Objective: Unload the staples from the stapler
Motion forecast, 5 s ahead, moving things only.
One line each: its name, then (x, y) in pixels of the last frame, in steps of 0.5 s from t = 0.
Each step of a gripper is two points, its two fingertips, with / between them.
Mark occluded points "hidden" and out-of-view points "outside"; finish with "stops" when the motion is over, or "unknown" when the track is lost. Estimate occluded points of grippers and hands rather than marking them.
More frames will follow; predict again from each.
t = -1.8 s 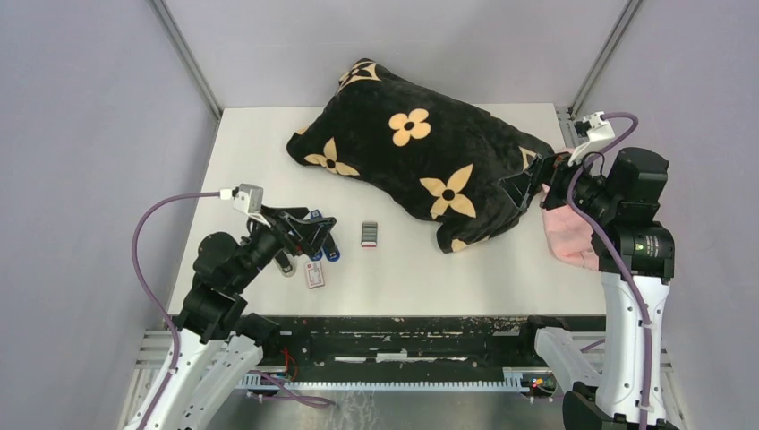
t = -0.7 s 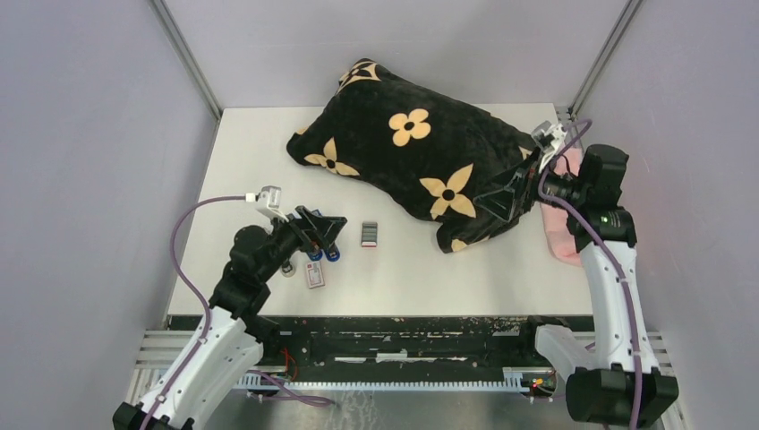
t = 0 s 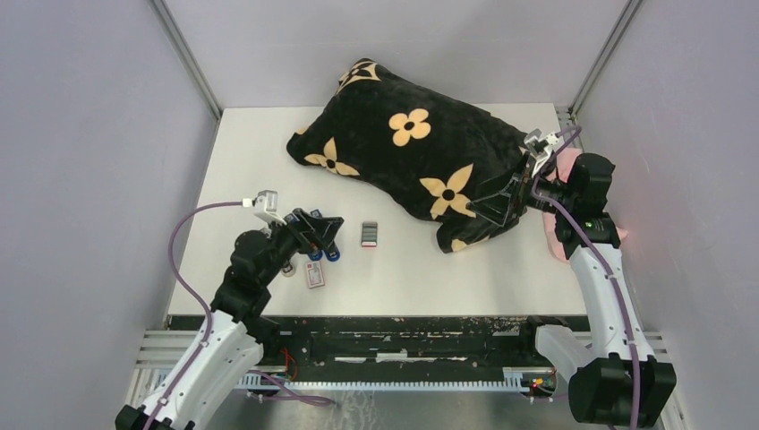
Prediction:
robot's left gripper: (319, 220)/(340, 218) (324, 225)/(344, 221) (325, 219)/(346, 214) (325, 220)/(352, 215) (327, 219)/(354, 215) (326, 210)/(354, 205) (315, 216)/(342, 211) (316, 230)/(338, 227) (328, 233)/(337, 232) (334, 234)/(343, 233) (333, 238)/(344, 237)

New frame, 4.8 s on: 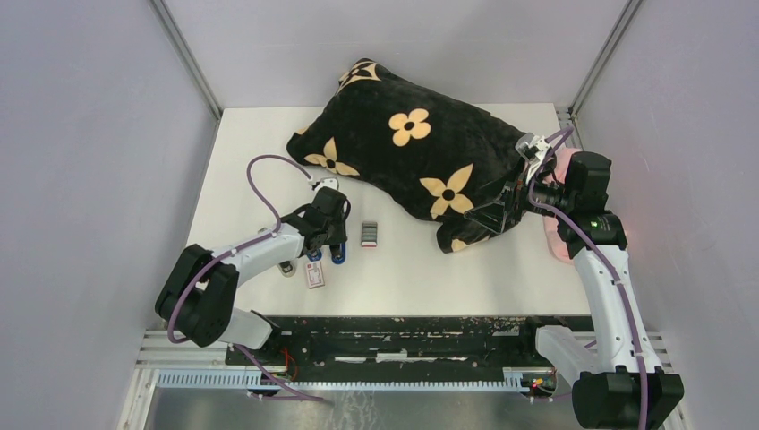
blue stapler: (337, 238) (338, 238) (339, 239) (339, 237) (341, 233) (352, 227) (367, 223) (386, 216) (404, 202) (413, 200) (416, 207)
robot's left gripper: (335, 235)/(343, 234) (331, 244)/(343, 244) (331, 242)/(345, 242) (332, 243)/(341, 243) (333, 238)/(342, 237) (341, 238)/(350, 238) (357, 237)/(363, 239) (374, 227)/(380, 231) (397, 213)/(399, 218) (406, 215)/(407, 222) (408, 217)/(409, 223)
robot's right gripper: (465, 212)/(478, 190) (465, 212)/(478, 190) (465, 212)/(478, 190) (465, 212)/(478, 190) (464, 213)/(476, 191) (463, 213)/(474, 191) (462, 214)/(472, 192) (447, 231)/(452, 204) (425, 230)/(429, 209) (410, 238)/(410, 217) (410, 235)/(409, 226)

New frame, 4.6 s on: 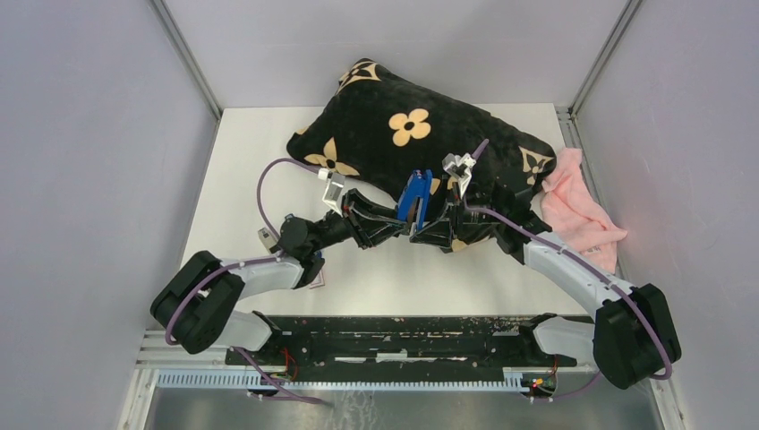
blue stapler: (415, 201) (416, 209) (418, 218) (419, 225) (422, 224) (427, 220) (404, 219) (372, 219) (340, 211) (312, 185) (300, 175)
robot's left gripper: (407, 216)/(408, 222) (409, 218)/(409, 225) (400, 232)/(400, 240) (393, 235)/(393, 241) (391, 233)/(391, 240) (398, 232)/(399, 239) (406, 237)/(409, 242) (370, 229)/(377, 232) (331, 216)/(339, 214) (305, 185)/(313, 181) (287, 188)/(309, 173)
robot's right gripper: (410, 238)/(410, 219) (410, 236)/(410, 226) (425, 250)/(425, 238) (443, 250)/(444, 239) (454, 243)/(457, 232) (454, 246)/(456, 235) (437, 256)/(437, 240) (452, 252)/(454, 225) (454, 244)/(458, 217) stops

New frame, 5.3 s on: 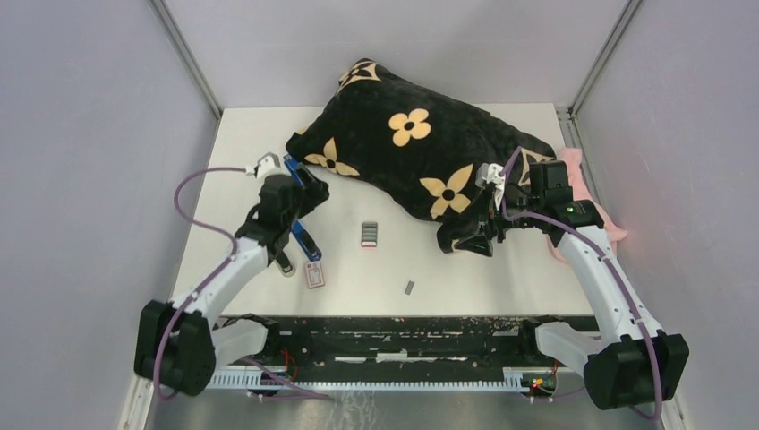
robot's left gripper: (302, 199)/(325, 183) (329, 213)/(347, 208) (331, 217)/(349, 215) (328, 219)/(346, 216) (312, 226)/(333, 216) (304, 226)/(328, 216) (301, 226)/(324, 215) (291, 233)/(318, 219) (289, 238)/(317, 223) stops

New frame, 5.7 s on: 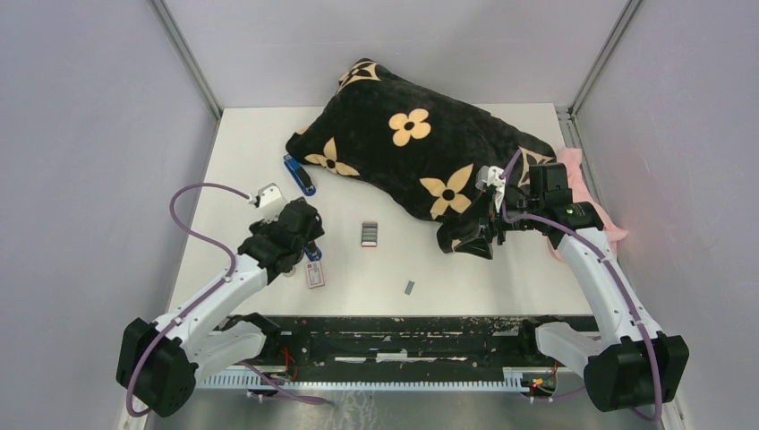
blue stapler: (302, 236) (303, 236) (306, 234) (319, 219) (331, 205) (343, 193) (354, 184) (361, 179) (365, 175) (368, 171) (370, 171)
robot's left gripper: (281, 240)/(309, 223) (293, 239)/(311, 229) (302, 237)/(311, 232) (305, 238)/(314, 233) (315, 222)/(324, 219) (332, 196)/(340, 196) (347, 191)/(353, 194) (349, 186)/(355, 190) (351, 184)/(355, 187) (355, 182)/(358, 185) (357, 180)/(360, 184)
robot's right gripper: (454, 246)/(458, 217) (454, 246)/(458, 218) (454, 247)/(458, 218) (454, 247)/(458, 218) (451, 247)/(453, 218) (401, 230)/(404, 209) (395, 220)/(396, 200) (396, 219)/(395, 199) (389, 207)/(390, 190) (363, 204)/(365, 191) (363, 198)/(362, 192)

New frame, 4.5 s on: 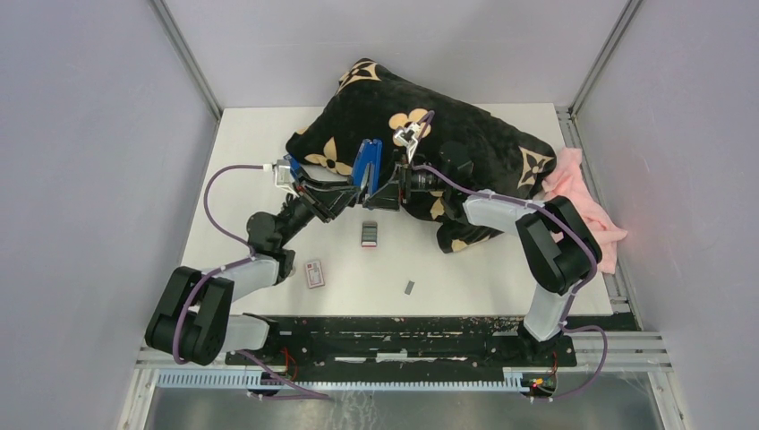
blue stapler: (368, 171) (370, 171) (377, 178) (380, 185) (383, 184) (390, 187) (397, 189) (401, 190) (403, 194) (404, 196) (400, 199)
small grey staple strip: hidden hidden hidden hidden hidden hidden hidden hidden (415, 225) (383, 265) (383, 265)
robot's left gripper: (356, 182)/(358, 185) (357, 180)/(360, 184) (362, 178)/(371, 192) (368, 193)/(375, 206) (377, 200)/(378, 203) (380, 207)/(381, 212) (380, 201)/(381, 206) (380, 203)/(382, 209) (378, 207)/(380, 213) (380, 212)/(382, 218) (388, 215)/(390, 220)
robot's right gripper: (363, 204)/(365, 190) (363, 198)/(363, 192) (374, 203)/(374, 197) (383, 211)/(383, 203) (386, 209)/(387, 201) (404, 214)/(405, 204) (417, 207)/(419, 196) (426, 207)/(427, 196) (432, 207)/(432, 196) (432, 209)/(431, 197) (419, 213)/(419, 203)

